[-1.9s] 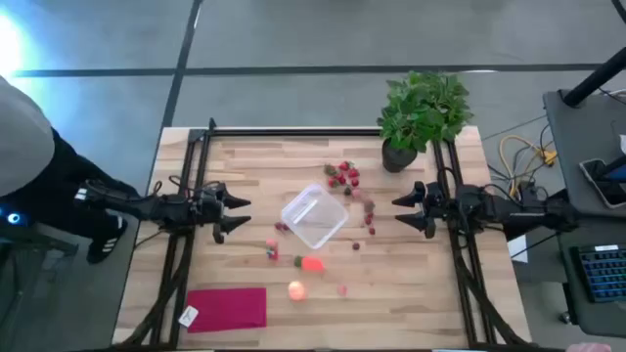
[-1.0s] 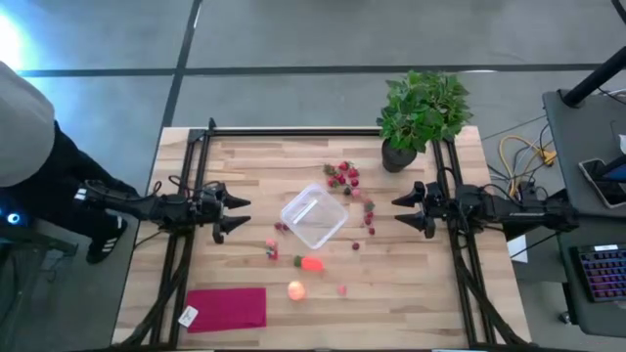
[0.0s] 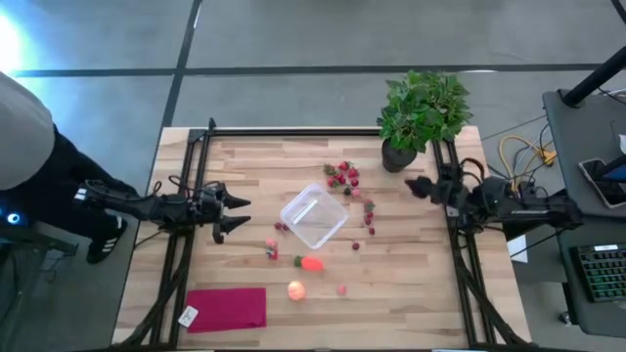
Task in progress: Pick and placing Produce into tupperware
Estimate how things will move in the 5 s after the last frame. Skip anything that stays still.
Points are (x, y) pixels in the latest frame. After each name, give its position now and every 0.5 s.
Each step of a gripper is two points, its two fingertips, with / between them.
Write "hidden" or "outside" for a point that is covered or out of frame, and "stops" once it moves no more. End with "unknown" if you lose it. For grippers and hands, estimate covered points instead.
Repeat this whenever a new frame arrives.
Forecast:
robot's right gripper: (417, 180)/(405, 177) (404, 147)/(405, 141) (392, 222)/(406, 213) (374, 237)/(384, 225) (374, 242)/(379, 227) (369, 241)/(374, 228) (368, 233)/(372, 225) (368, 230)/(371, 226) (357, 247)/(359, 243) (330, 223)/(332, 218) (348, 222)/(354, 208)

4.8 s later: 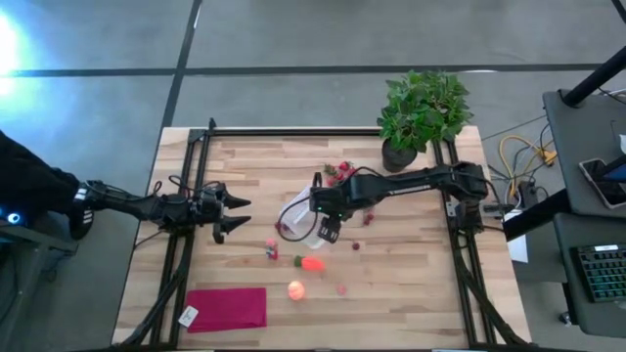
dark red cherry: (356, 246) hidden hidden hidden hidden hidden (319, 227) (320, 221) (321, 217) stops
robot's right gripper: (327, 224)/(332, 212) (351, 242)/(357, 229) (358, 251)/(362, 238) (354, 253)/(357, 240) (354, 250)/(356, 243) (355, 245)/(356, 240) (324, 222)/(326, 213) (361, 222)/(370, 210) (368, 237)/(375, 228) (360, 281)/(361, 267) (341, 297)/(340, 282)

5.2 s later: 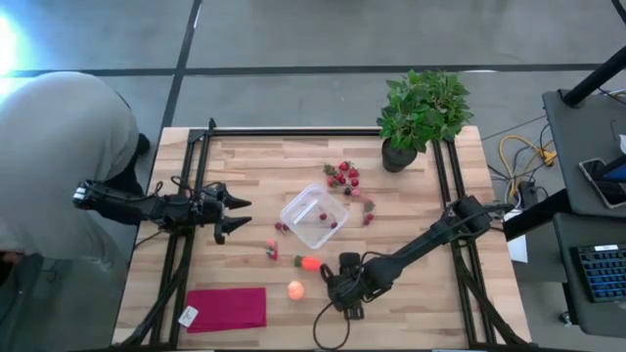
robot's right gripper: (340, 297)/(339, 282) (339, 289)/(339, 281) (335, 222)/(338, 217) (319, 222)/(321, 217) (328, 227)/(334, 212) (367, 231)/(379, 223) (372, 215)/(385, 214) (362, 218)/(375, 216) (360, 218)/(370, 216) stops

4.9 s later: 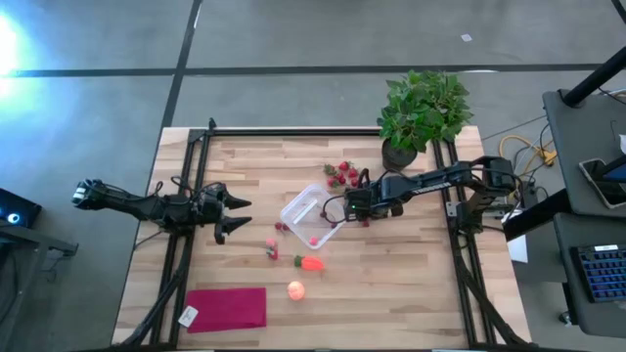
robot's right gripper: (361, 216)/(368, 216) (361, 217)/(368, 216) (361, 216)/(365, 216) (337, 202)/(342, 200) (318, 215)/(328, 207) (362, 202)/(373, 194) (361, 209)/(372, 202) stops

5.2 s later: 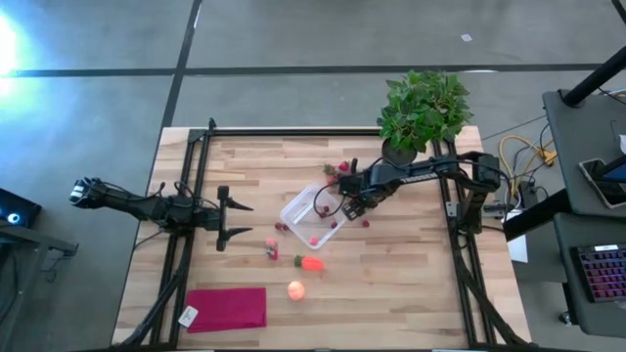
robot's right gripper: (358, 209)/(368, 202) (362, 207)/(373, 201) (363, 206)/(370, 201) (348, 201)/(356, 196) (319, 223)/(327, 216) (320, 208)/(332, 196) (349, 199)/(360, 188) (352, 197)/(362, 187) (352, 200)/(359, 191) (353, 197)/(358, 190) (351, 191)/(354, 188)

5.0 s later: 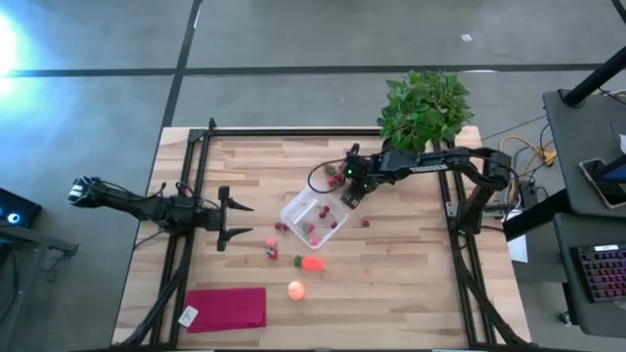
dark red cherry: (366, 223) (366, 223) hidden hidden hidden hidden hidden hidden hidden (332, 216) hidden
robot's right gripper: (351, 191)/(354, 188) (331, 212)/(334, 207) (353, 222)/(359, 209) (365, 229)/(371, 216) (361, 231)/(367, 219) (364, 229)/(367, 223) (358, 217)/(360, 214) (329, 224)/(331, 218) (341, 249)/(341, 233) (318, 280)/(317, 265) (328, 209)/(339, 200)

